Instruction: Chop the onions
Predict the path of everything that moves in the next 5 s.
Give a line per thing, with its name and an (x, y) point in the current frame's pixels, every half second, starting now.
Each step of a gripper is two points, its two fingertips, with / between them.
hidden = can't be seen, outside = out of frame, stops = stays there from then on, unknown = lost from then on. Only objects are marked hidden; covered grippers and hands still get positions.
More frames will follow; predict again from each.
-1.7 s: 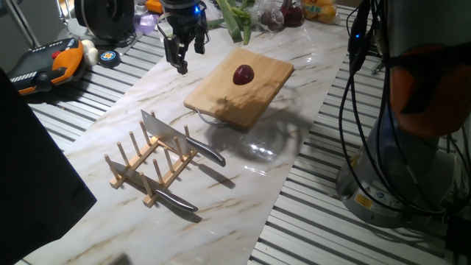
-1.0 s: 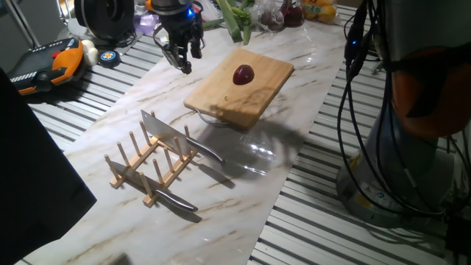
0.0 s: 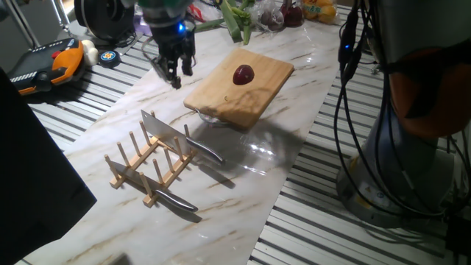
gripper: (176, 86)/(187, 75) (169, 102)/(180, 91) (160, 109)/(172, 98) (154, 114)/(167, 103) (153, 123)/(167, 112) (161, 131)/(174, 119) (162, 135)/(175, 124) (160, 137)/(173, 127) (161, 135)/(170, 128) (164, 133)/(167, 131) (163, 133)/(164, 132)

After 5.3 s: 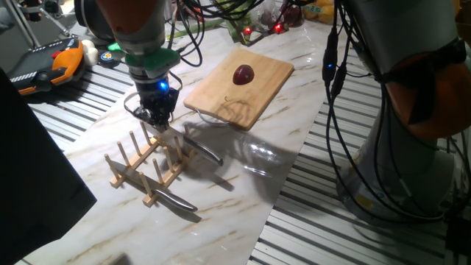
steel cleaver: (177, 137) (176, 128) (176, 119) (176, 115) (175, 110) (174, 107) (174, 103) (178, 97) (195, 91) (209, 85) (220, 79)
gripper: (161, 130)/(162, 129) (159, 120)/(160, 120) (159, 111)/(160, 111) (158, 106)/(159, 106) (158, 105)/(160, 104) (157, 97)/(158, 97) (156, 96)/(157, 95) (162, 85)/(163, 85) (178, 82)/(179, 81) (194, 80)/(194, 80) (204, 73)/(204, 72)

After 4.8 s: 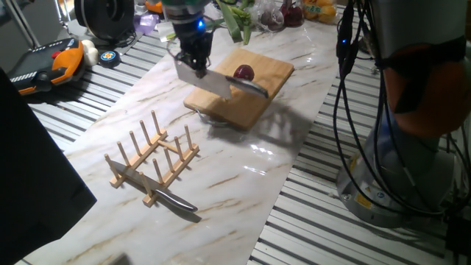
steel cleaver: (216, 82) (226, 76) (236, 69) (247, 64) (254, 62) (255, 62) (252, 62) (249, 62) stops
gripper: (200, 76)/(201, 75) (212, 73)/(212, 72) (224, 63)/(224, 62) (238, 59)/(238, 59) (245, 58)/(245, 57) (245, 58)/(246, 57) (244, 58)/(244, 58) (237, 59)/(238, 59) stops

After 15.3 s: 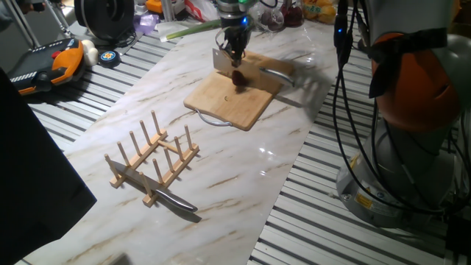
steel cleaver: (247, 68) (248, 65) (248, 60) (249, 58) (249, 58) (249, 59) (249, 61) (249, 62) stops
gripper: (238, 65)/(238, 64) (239, 58)/(240, 57) (239, 56)/(239, 55) (239, 55)/(240, 54) (239, 56)/(240, 55) (239, 57)/(240, 56) (239, 58)/(239, 57) (239, 59)/(240, 59) stops

